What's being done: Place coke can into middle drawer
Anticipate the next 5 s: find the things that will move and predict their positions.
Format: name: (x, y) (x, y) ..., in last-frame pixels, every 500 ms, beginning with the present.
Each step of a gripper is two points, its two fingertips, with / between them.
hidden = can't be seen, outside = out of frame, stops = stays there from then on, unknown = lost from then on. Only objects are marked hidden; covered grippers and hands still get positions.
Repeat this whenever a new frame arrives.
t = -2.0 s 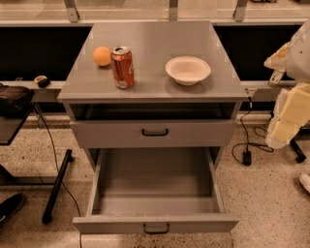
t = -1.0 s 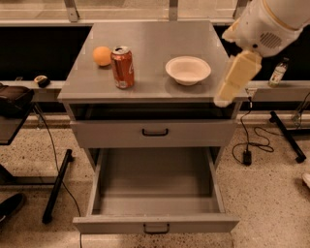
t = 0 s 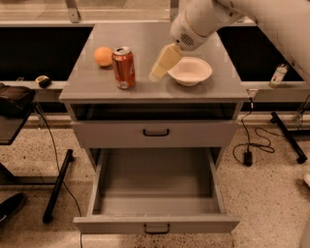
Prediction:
red coke can: (123, 68) (123, 68) (123, 68) (123, 68) (123, 68) (113, 70) (108, 71) (131, 70) (145, 71) (155, 74) (164, 90)
robot gripper: (153, 79)/(172, 32) (142, 78)/(163, 37) (135, 74)/(158, 37) (123, 71)/(147, 38) (108, 66)/(132, 38) (97, 65)/(110, 47) (93, 66)/(102, 51) (119, 68)/(125, 50) (135, 71)/(140, 51) (145, 75)/(151, 54) (156, 93)/(159, 71)

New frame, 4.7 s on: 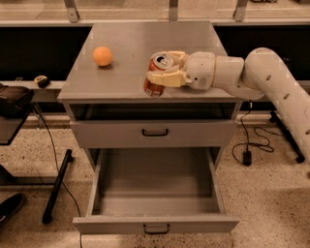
red coke can: (158, 75) (167, 97) (175, 119) (181, 142) (179, 164) (177, 178) (173, 177) (169, 175) (167, 178) (165, 180) (161, 181)
robot gripper: (148, 77)/(155, 55) (159, 101)/(161, 78) (170, 124)/(166, 101) (177, 148)/(170, 125) (174, 171)/(169, 148) (171, 185)/(167, 163) (167, 185)/(164, 163) (161, 183)/(160, 161) (159, 185)/(160, 164) (157, 187)/(159, 168) (153, 188)/(155, 170)

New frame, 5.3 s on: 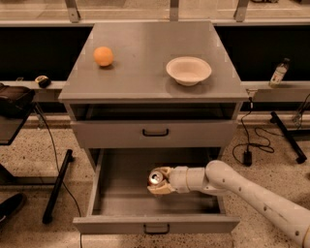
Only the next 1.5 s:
red coke can: (156, 183) (155, 184) (153, 186) (152, 187)
robot gripper: (149, 189)/(152, 172) (147, 193)/(150, 172) (144, 196)/(148, 171) (143, 199)/(147, 171)

